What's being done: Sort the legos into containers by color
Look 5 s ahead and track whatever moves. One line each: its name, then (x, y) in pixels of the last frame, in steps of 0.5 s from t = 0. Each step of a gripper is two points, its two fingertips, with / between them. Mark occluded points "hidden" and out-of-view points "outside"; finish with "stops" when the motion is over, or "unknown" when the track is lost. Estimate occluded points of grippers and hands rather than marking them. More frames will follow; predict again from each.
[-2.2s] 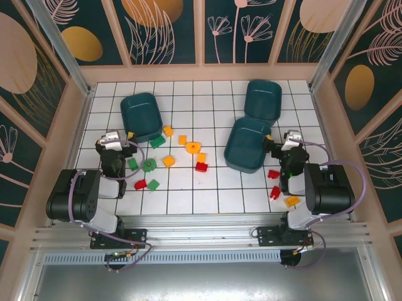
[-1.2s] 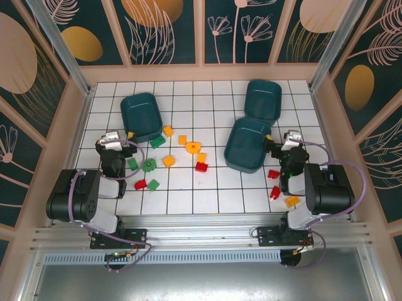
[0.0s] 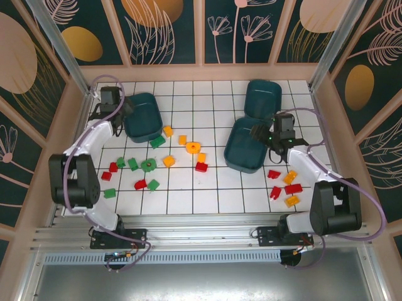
teal plastic container: (141, 117) (142, 117) (142, 117) (145, 115) (151, 111) (156, 106) (163, 105) (171, 108) (175, 107) (175, 111) (172, 113)
teal plastic container: (247, 145) (247, 145) (247, 145) (241, 139) (229, 127) (218, 114) (213, 110) stops
teal plastic container: (263, 103) (263, 103) (263, 103) (263, 103) (263, 103) (263, 103) (263, 103) (263, 103) (263, 103) (260, 103) (253, 111)
yellow square lego brick: (168, 131) (168, 131) (168, 131) (168, 131) (168, 131) (168, 131) (168, 132) (168, 133) (168, 135) (168, 138) (168, 140)
robot's left gripper: (114, 112)/(125, 105) (116, 125)/(128, 118) (119, 125)/(128, 121) (123, 125)/(125, 124) (123, 116)/(124, 116) (135, 111)/(135, 111) (152, 111)/(153, 110) (154, 112)/(155, 111) (158, 113)/(159, 113) (158, 116)/(159, 116) (155, 117)/(156, 117)
robot's right gripper: (255, 132)/(268, 138) (257, 140)/(270, 145) (260, 148)/(273, 154) (261, 153)/(264, 154) (252, 149)/(252, 149) (237, 117)/(237, 117) (229, 112)/(229, 112) (230, 106)/(237, 108) (272, 103)/(284, 108) (274, 116)/(277, 117) (266, 124)/(268, 124)

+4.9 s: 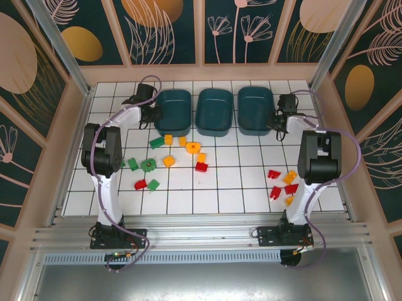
teal plastic container: (214, 112) (208, 112) stops
teal plastic container: (256, 110) (245, 111) stops
red arched lego brick: (274, 174) (274, 174) (274, 174) (274, 174) (273, 174) (272, 174) (271, 174) hidden hidden (251, 115) (251, 115)
robot's left gripper: (155, 117)/(156, 117) (151, 119)/(156, 118) (139, 106)/(156, 103) (141, 151)/(157, 143) (143, 150)/(158, 142) (144, 150)/(159, 142) (145, 151)/(159, 143) (145, 151)/(159, 143) (145, 152)/(160, 144) (148, 152)/(162, 145) (155, 154)/(168, 148)
robot's right gripper: (271, 123)/(273, 123) (257, 120)/(261, 122) (262, 111)/(276, 117) (268, 156)/(283, 165) (267, 163)/(283, 172) (265, 170)/(278, 177) (266, 169)/(274, 173) (253, 126)/(261, 129) (242, 106)/(255, 108) (280, 134)/(293, 142) (286, 167)/(298, 177)

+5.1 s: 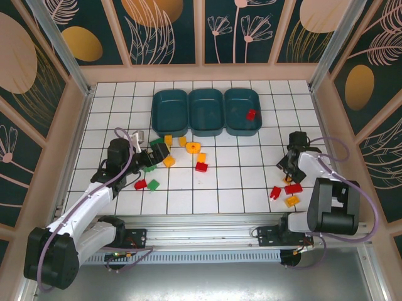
long yellow lego brick: (289, 177) (278, 169) (239, 133) (211, 110) (202, 107) (199, 105) stops
robot's left gripper: (155, 153)/(168, 148) (156, 154)/(169, 148) (155, 152)/(168, 144) (153, 157)/(168, 149) (166, 156)/(183, 152) (148, 156)/(168, 151) (141, 164)/(158, 156) (141, 162)/(158, 153) (140, 164)/(159, 155) (145, 164)/(160, 158) (146, 161)/(158, 158)
robot's right gripper: (284, 168)/(295, 177) (276, 165)/(283, 170) (260, 142)/(265, 144) (204, 105)/(212, 106) (210, 109)/(222, 110) (238, 144)/(251, 146) (237, 140)/(250, 142) (242, 144)/(256, 147) stops

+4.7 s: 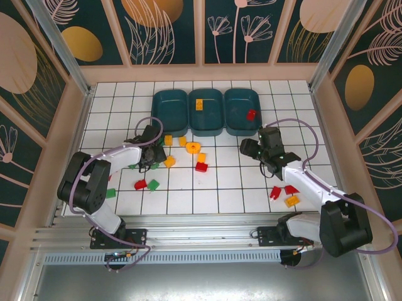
green rounded lego piece: (151, 164) (150, 164) (159, 146) (168, 128) (173, 117) stops
red arched lego brick: (275, 193) (275, 193) (275, 193) (275, 193) (275, 193) (274, 192) (267, 179) (252, 148) (238, 117) stops
robot's left gripper: (147, 161)/(160, 157) (147, 160)/(157, 158) (153, 120)/(163, 117) (166, 113)/(182, 110) (154, 124)/(173, 118) (153, 145)/(171, 140) (154, 146)/(171, 141) (152, 144)/(170, 138) (154, 156)/(169, 151) (164, 157)/(181, 157) (165, 160)/(178, 161)
robot's right gripper: (245, 145)/(258, 148) (245, 144)/(258, 148) (248, 142)/(261, 146) (264, 147)/(279, 155) (269, 161)/(284, 173) (271, 179)/(284, 191) (264, 185)/(271, 189) (254, 139)/(259, 142) (236, 107)/(246, 111) (243, 109)/(256, 114) (246, 127)/(258, 133)

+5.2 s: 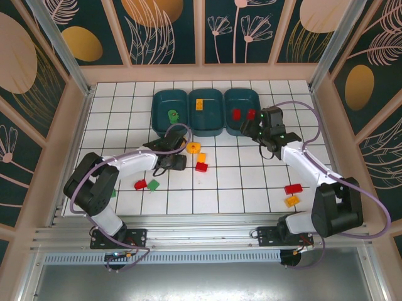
green lego brick: hidden hidden hidden hidden hidden hidden hidden (136, 158) hidden (165, 117) (163, 122)
robot's left gripper: (170, 161)/(181, 163) (170, 163)/(178, 164) (192, 121)/(198, 121) (199, 109)/(212, 109) (162, 127)/(181, 125) (126, 166)/(141, 153) (127, 165)/(137, 152) (131, 159)/(136, 153) (137, 136)/(143, 131) (159, 114)/(167, 110) (164, 110)/(177, 103)
robot's right gripper: (245, 127)/(258, 133) (245, 127)/(257, 133) (246, 131)/(258, 137) (246, 131)/(258, 137) (238, 133)/(250, 137) (233, 135)/(245, 138) (234, 137)/(246, 141) (234, 137)/(246, 141) (234, 137)/(246, 141) (225, 143)/(238, 146) (244, 145)/(261, 152)

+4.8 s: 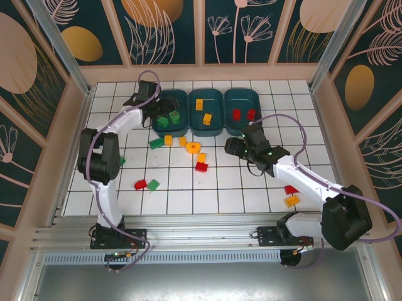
long red lego brick: (293, 189) (293, 189) (293, 189) (280, 183) (267, 178) (262, 175) (261, 175) (259, 142) (246, 117) stops
robot's left gripper: (161, 112)/(174, 105) (159, 128)/(172, 120) (158, 150)/(170, 141) (157, 150)/(171, 142) (158, 149)/(171, 141) (156, 149)/(170, 140) (150, 151)/(164, 142) (132, 149)/(149, 137) (118, 154)/(133, 138) (113, 157)/(126, 142) (115, 166)/(125, 156)
robot's right gripper: (230, 145)/(245, 149) (290, 147)/(302, 163) (294, 168)/(304, 184) (286, 170)/(296, 185) (259, 156)/(269, 169) (256, 171)/(269, 183) (259, 171)/(265, 175) (257, 139)/(262, 142) (242, 105)/(251, 109) (238, 107)/(250, 110) (234, 121)/(246, 124)

